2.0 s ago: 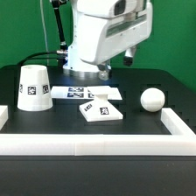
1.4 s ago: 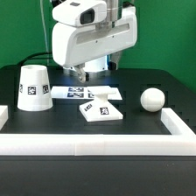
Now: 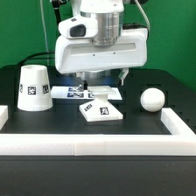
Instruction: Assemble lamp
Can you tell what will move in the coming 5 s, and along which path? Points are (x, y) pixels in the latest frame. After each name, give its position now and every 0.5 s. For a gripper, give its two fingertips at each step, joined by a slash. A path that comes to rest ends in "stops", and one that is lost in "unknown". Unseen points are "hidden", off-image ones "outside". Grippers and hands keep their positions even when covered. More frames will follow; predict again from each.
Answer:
white lamp base: (101, 106) (101, 106) (101, 106) (102, 107) (107, 109) (134, 117) (151, 122) (152, 123) stops
gripper: (86, 89)/(116, 85) (86, 94)/(115, 90) (88, 95)/(113, 92) (90, 95)/(112, 92) (98, 98)/(121, 95) (122, 105)/(147, 102) (142, 110)/(169, 108) (142, 110)/(169, 108) (142, 110)/(169, 109) (142, 111)/(172, 110) (139, 111)/(174, 110)

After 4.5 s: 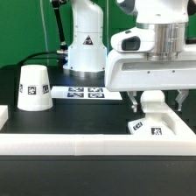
gripper: (142, 111)/(172, 110) (139, 111)/(174, 110) (136, 101)/(170, 100) (135, 94)/(168, 94) (135, 89)/(167, 91) (128, 90)/(158, 92) (133, 92)/(161, 94) (134, 92)/(162, 94) (139, 87)/(168, 88) (138, 87)/(166, 89) (139, 93)/(166, 95)

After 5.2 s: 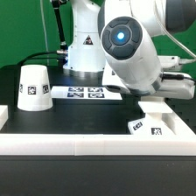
white light bulb: (153, 100) hidden hidden hidden hidden (143, 68) (141, 67) (139, 66) (140, 65) (149, 65) (156, 66)
gripper: (140, 96)/(168, 98) (141, 102)/(169, 104) (143, 102)/(166, 103) (132, 80)/(156, 80) (131, 78)/(155, 78) (131, 71)/(157, 68) (131, 74)/(158, 71) (123, 67)/(152, 63) (124, 63)/(154, 60) (127, 62)/(157, 59) (141, 64)/(172, 60)

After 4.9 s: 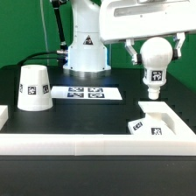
white light bulb: (156, 65) (156, 71) (156, 77) (157, 81) (156, 82) (155, 82) (155, 82) stops
gripper: (141, 63)/(172, 60) (143, 66)/(173, 62) (144, 74)/(173, 71) (144, 79)/(172, 76) (145, 79)/(173, 77) (141, 80)/(176, 77) (141, 69)/(176, 67) (139, 74)/(173, 69) (140, 78)/(174, 73) (141, 80)/(168, 75) (141, 78)/(171, 75)

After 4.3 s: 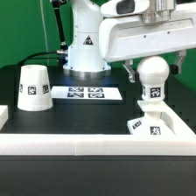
white light bulb: (153, 83) (154, 82) (154, 82) (154, 82) (156, 83) (158, 83) stops
gripper: (139, 80)/(171, 75) (141, 80)/(169, 75) (140, 78)/(170, 76) (142, 77)/(170, 78) (147, 76)/(168, 79) (154, 76)/(169, 80) (152, 75)/(173, 79) (146, 76)/(178, 76) (144, 77)/(181, 75) (144, 79)/(176, 74) (152, 80)/(170, 75)

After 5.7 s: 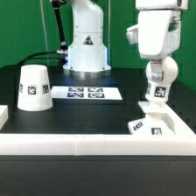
white light bulb: (159, 82) (157, 82) (155, 82) (155, 83) (155, 83) (156, 84) (156, 84) (156, 84) stops
gripper: (159, 80)/(164, 75) (156, 80)/(164, 75) (144, 80)/(166, 75) (143, 80)/(171, 77) (141, 78)/(171, 78) (145, 77)/(171, 79) (150, 77)/(168, 81) (156, 76)/(166, 82) (153, 76)/(168, 82) (147, 76)/(175, 79) (142, 77)/(178, 76)

